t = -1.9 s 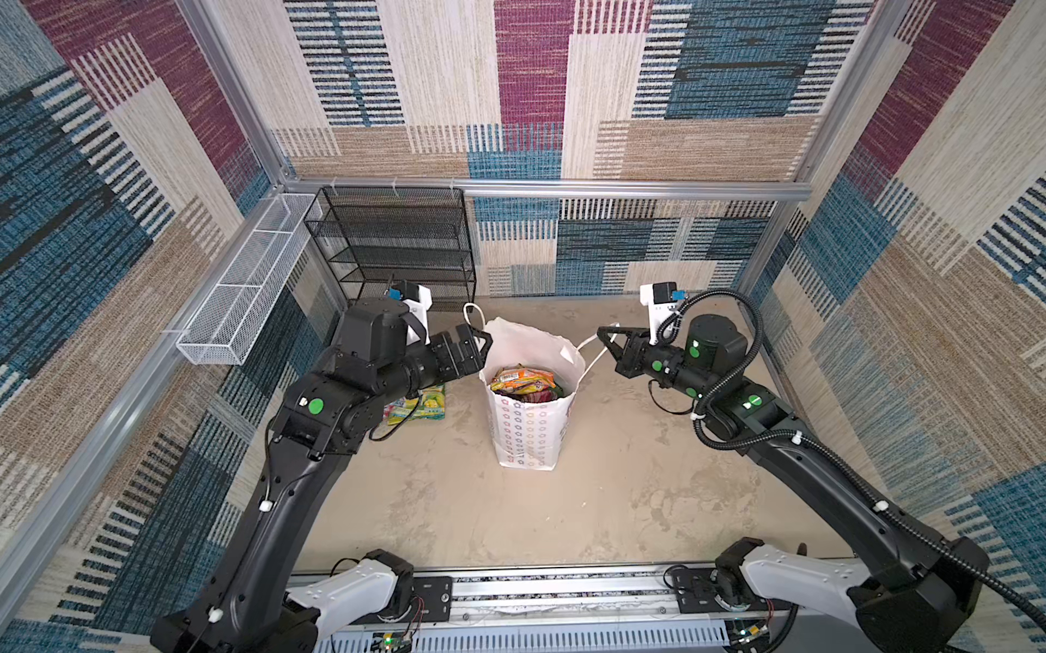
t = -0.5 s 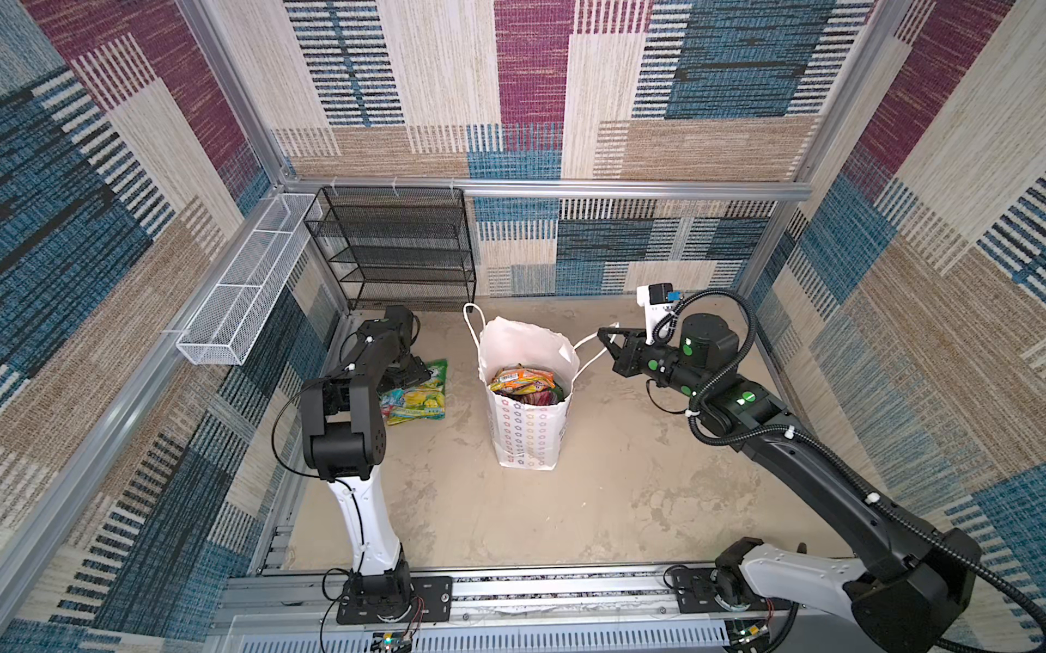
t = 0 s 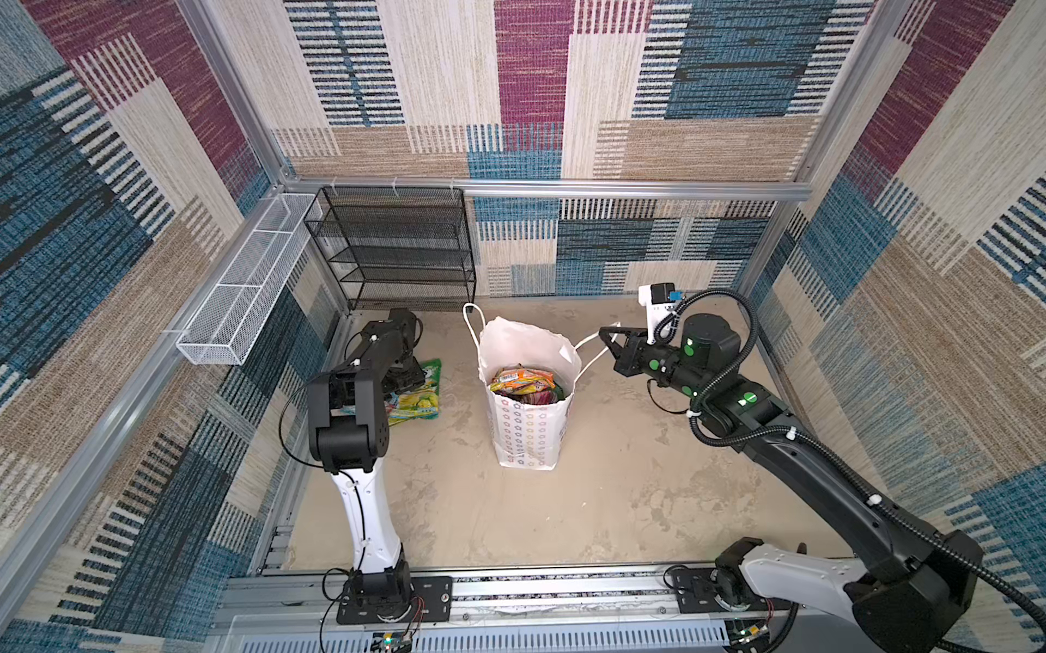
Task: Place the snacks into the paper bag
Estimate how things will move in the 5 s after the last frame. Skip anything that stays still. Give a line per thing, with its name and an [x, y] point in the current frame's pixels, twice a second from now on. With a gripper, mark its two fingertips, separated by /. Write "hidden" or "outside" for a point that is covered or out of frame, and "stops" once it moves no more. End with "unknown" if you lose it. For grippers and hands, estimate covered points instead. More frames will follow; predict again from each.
teal snack packet: [400, 380] hidden hidden [418, 284] [532, 309] [575, 334] [572, 350] [563, 367] [556, 355] [553, 365] [555, 369]
robot's left gripper: [389, 400]/[410, 391] [393, 393]/[396, 392] [391, 375]/[394, 373] [427, 314]/[430, 313] [539, 338]/[542, 338] [574, 346]/[577, 345] [571, 361]/[574, 359] [561, 372]/[563, 371] [554, 360]/[556, 358] [539, 387]/[552, 376] [545, 354]/[564, 351]

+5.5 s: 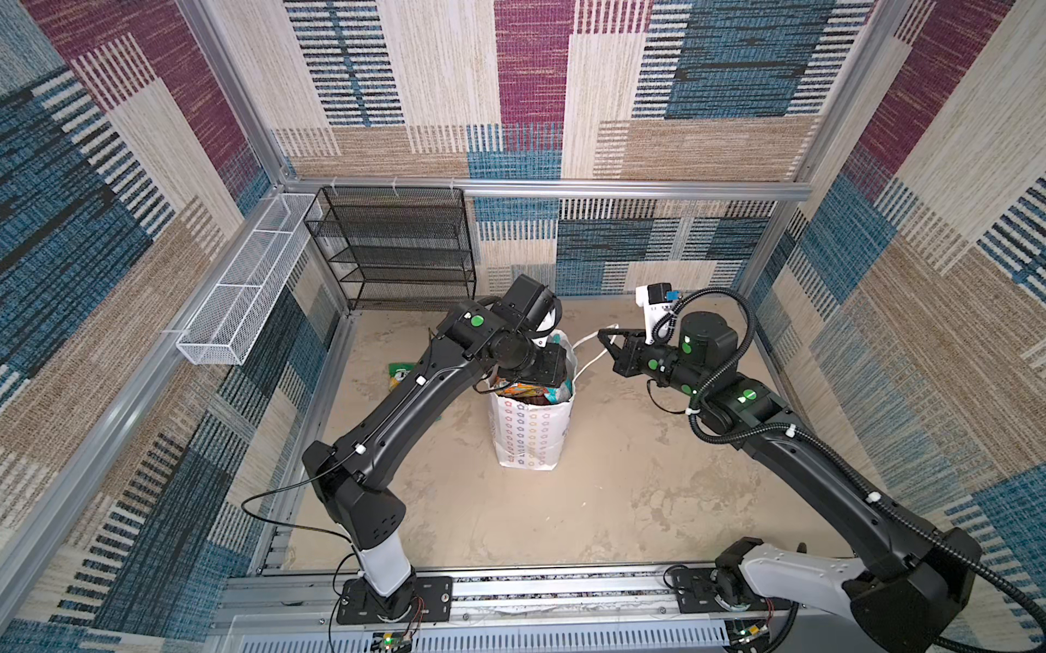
green Fox's candy packet: [413, 393] [413, 393] [413, 393] [413, 393] [413, 393] [413, 393] [413, 393] [413, 393] [412, 391] [410, 381] [404, 358]
robot's left gripper: [539, 375]/[566, 378] [549, 373]/[550, 373] [528, 386]/[530, 386] [527, 380]/[531, 380] [520, 351]/[559, 350] [422, 367]/[471, 356] [394, 414]/[428, 386] [395, 413]/[427, 389] [399, 420]/[423, 402] [422, 411]/[429, 404] [417, 384]/[424, 377]

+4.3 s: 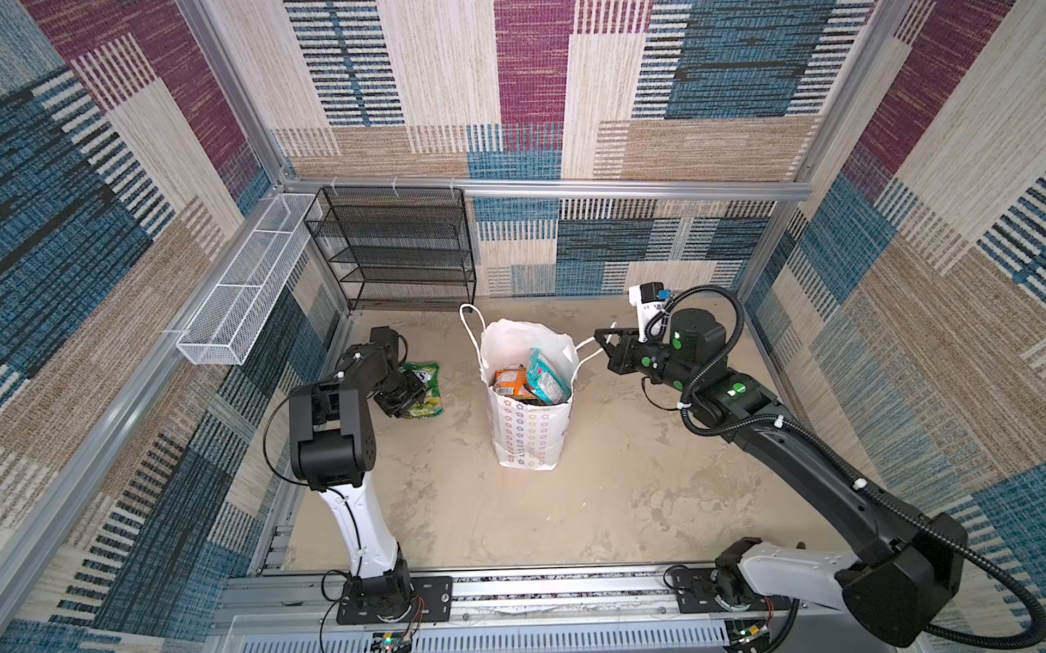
green Fox's candy packet: [412, 390] [406, 367] [413, 340] [479, 305] [538, 330] [545, 355] [542, 371] stops
robot's left gripper: [411, 414]/[423, 404] [425, 399]/[431, 392] [401, 360]/[407, 352] [479, 324]/[488, 319] [528, 351]/[539, 350] [519, 374]/[530, 374] [514, 387]/[525, 389] [507, 368]/[532, 371] [530, 361]/[550, 364] [526, 376]/[545, 380] [517, 351]/[548, 353]

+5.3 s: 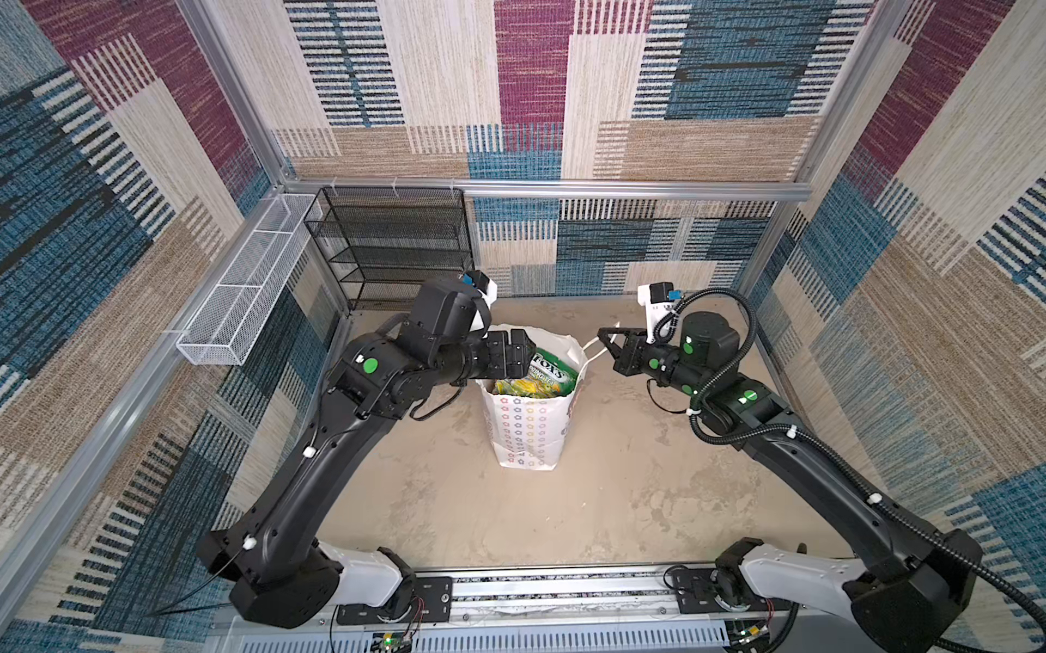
robot's left gripper: [489, 349]/[533, 348] [428, 361]/[474, 344] [445, 353]/[476, 336] [457, 333]/[471, 323] [482, 320]/[483, 319] [491, 308]/[492, 307] [492, 334]/[493, 334] [491, 332]/[492, 331] [482, 341]/[499, 326] [468, 344]/[496, 320] [455, 338]/[483, 315]
robot's right gripper: [598, 332]/[599, 332] [603, 333]/[604, 332] [605, 334]/[606, 334] [604, 334]/[605, 334] [587, 320]/[587, 320] [557, 301]/[558, 301] [561, 328]/[561, 327] [567, 329]/[568, 329] [562, 327]/[592, 325] [588, 329]/[616, 345] [635, 308]/[662, 322]

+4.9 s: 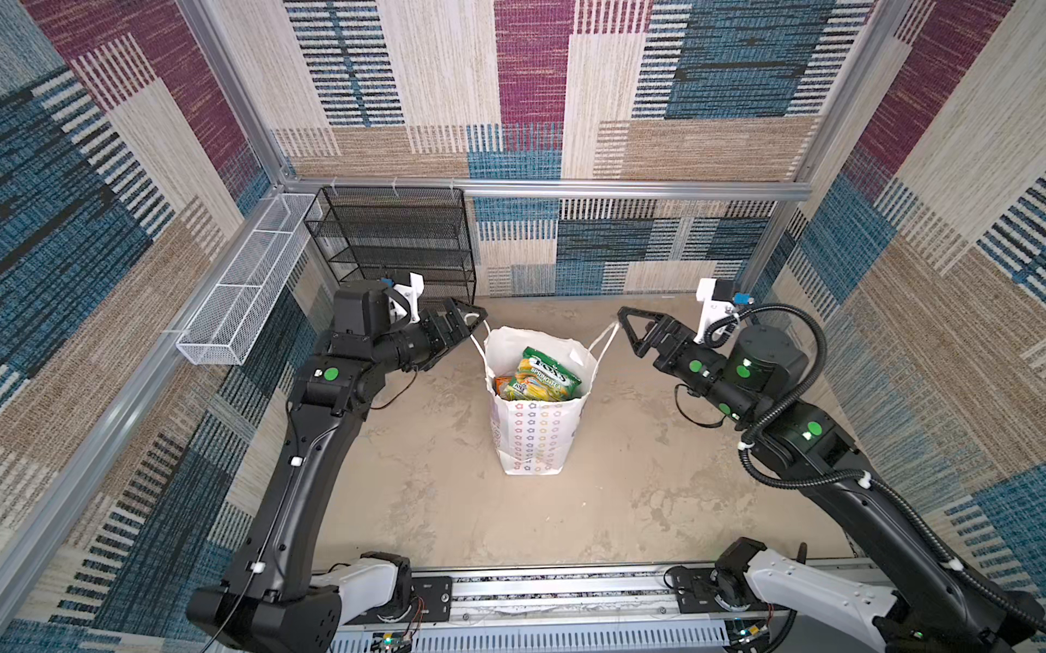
robot's left gripper: [457, 338]/[486, 313] [412, 397]/[448, 383] [381, 440]/[418, 414] [364, 424]/[405, 404] [376, 399]/[417, 390] [381, 397]/[423, 391] stops
robot's right gripper: [622, 310]/[648, 325] [694, 328]/[740, 346] [698, 368]/[744, 382] [686, 384]/[730, 393] [686, 389]/[729, 392] [690, 386]/[732, 389] [669, 382]/[709, 378] stops

